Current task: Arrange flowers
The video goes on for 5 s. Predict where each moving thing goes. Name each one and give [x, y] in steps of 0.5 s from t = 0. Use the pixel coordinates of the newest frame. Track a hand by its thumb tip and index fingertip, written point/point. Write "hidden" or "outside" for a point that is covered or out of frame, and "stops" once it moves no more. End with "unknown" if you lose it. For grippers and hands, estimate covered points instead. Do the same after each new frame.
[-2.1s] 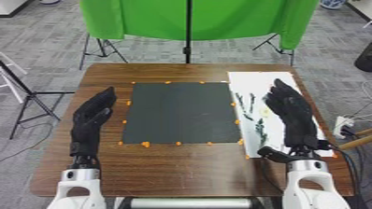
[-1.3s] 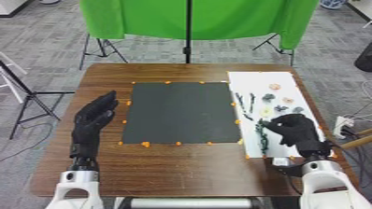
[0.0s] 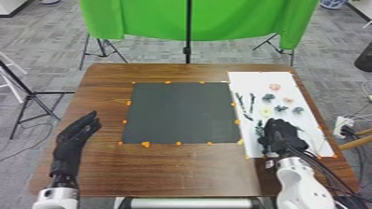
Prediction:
green leafy sprig: [262, 136] [224, 128] [186, 120] [176, 122] [165, 125] [155, 127] stops
left robot hand: [98, 124]/[95, 112] [92, 128]/[89, 118] [87, 132]/[83, 125] [95, 130]/[92, 123] [104, 129]/[101, 122] [112, 127]/[110, 121] [112, 128]/[110, 121] [111, 129]/[109, 122] [110, 129]/[107, 122] stops
right robot hand: [259, 140]/[265, 133] [222, 131]/[227, 124] [184, 121]/[189, 115] [171, 120]/[179, 113] [159, 119]/[169, 112] [146, 117]/[159, 110] [147, 122]/[160, 115] [162, 120]/[175, 113] [198, 110]/[210, 100] [235, 99]/[245, 88] [293, 111]/[308, 102]

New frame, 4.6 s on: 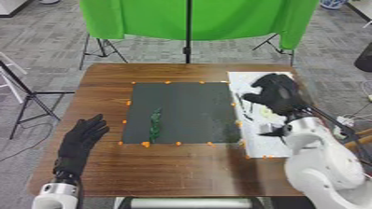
thin branching stem with olive buds: hidden [305, 140] [305, 140] [305, 139] [258, 128] [206, 120] [183, 128] [180, 122] [179, 122] [179, 124] [179, 125]
left robot hand: [108, 128]/[105, 121] [108, 128]/[105, 121] [108, 129]/[105, 122] [110, 129]/[107, 122] [112, 128]/[109, 122] [114, 128]/[112, 121] [119, 130]/[117, 123] [123, 129]/[121, 122] stops
right robot hand: [242, 97]/[252, 85] [306, 115]/[322, 106] [312, 132]/[326, 127] [307, 139]/[315, 136] [260, 129]/[267, 127] [208, 121]/[215, 118] [185, 129]/[191, 125] [178, 121]/[185, 118] [176, 119]/[185, 115] [174, 120]/[186, 115] [173, 123]/[184, 116]

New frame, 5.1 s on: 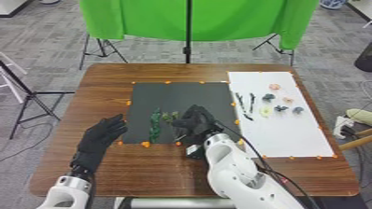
dark green V-shaped branch: [245, 106] [245, 106] [245, 106] [245, 106] [245, 106] [245, 106] [245, 106] [243, 106] [244, 107] [235, 111] [222, 119]
right robot hand: [173, 123]/[184, 117] [181, 120]/[192, 113] [186, 127]/[199, 121] [191, 125]/[204, 120] [202, 116]/[215, 111] [233, 99]/[246, 93] [240, 102]/[255, 96] [240, 107]/[246, 100] [239, 109]/[244, 102] [231, 111]/[236, 105] [218, 118]/[224, 113]

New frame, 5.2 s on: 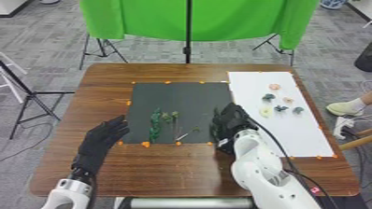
dark green V-shaped branch: [217, 122] [210, 124] [207, 124] [208, 124] [208, 124] [208, 124] [208, 124] [208, 124] hidden [208, 124] [208, 124]
cream white flower: [266, 111] [266, 111] [266, 111] [266, 111] hidden [264, 110] [252, 103] [222, 93] [149, 105] [148, 118] [148, 122]
left robot hand: [128, 130]/[127, 123] [128, 129]/[126, 122] [128, 129]/[127, 122] [128, 128]/[127, 121] [128, 129]/[127, 122] [127, 127]/[125, 120] [118, 124]/[116, 116] [100, 121]/[97, 112] [87, 116]/[83, 106] [101, 108]/[98, 99] [104, 108]/[100, 98]
right robot hand: [213, 121]/[220, 117] [215, 116]/[228, 112] [213, 123]/[229, 120] [214, 125]/[228, 121] [256, 107]/[265, 101] [264, 104]/[273, 99] [251, 100]/[258, 95] [221, 93]/[226, 88] [148, 104]/[149, 96] [147, 116]/[145, 108] [142, 120]/[143, 109]

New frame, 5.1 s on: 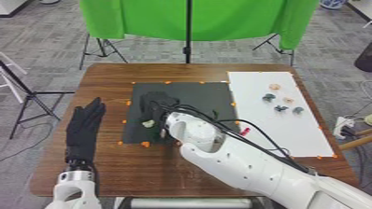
dark blue flower: [281, 109] [281, 109] [281, 109] [281, 109] hidden hidden hidden hidden hidden hidden [162, 100]
left robot hand: [103, 108]/[100, 99] [105, 117]/[102, 110] [110, 119]/[107, 113] [115, 121]/[111, 114] [116, 120]/[113, 113] [115, 119]/[112, 113] [114, 114]/[110, 107] [112, 111]/[108, 105] [102, 113]/[98, 107] [104, 116]/[101, 109] [107, 118]/[103, 112]
right robot hand: [141, 121]/[143, 109] [180, 82]/[188, 69] [243, 93]/[251, 85] [277, 105]/[286, 100] [274, 111]/[277, 105] [256, 99]/[260, 92] [184, 91]/[184, 83] [154, 94]/[152, 86] [169, 97]/[168, 88] [212, 89]/[215, 78] [255, 81]/[262, 67]

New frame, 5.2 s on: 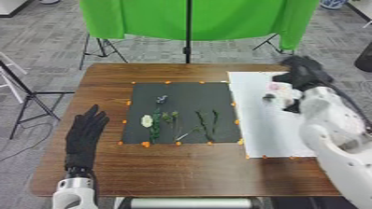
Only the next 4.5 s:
right robot hand: [273, 78]/[281, 63] [280, 110]/[290, 100] [285, 113]/[293, 102] [284, 114]/[287, 109] [233, 110]/[234, 104] [181, 106]/[180, 99] [162, 107]/[161, 100] [164, 111]/[164, 103] [160, 103]/[168, 89] [253, 85]/[257, 73]

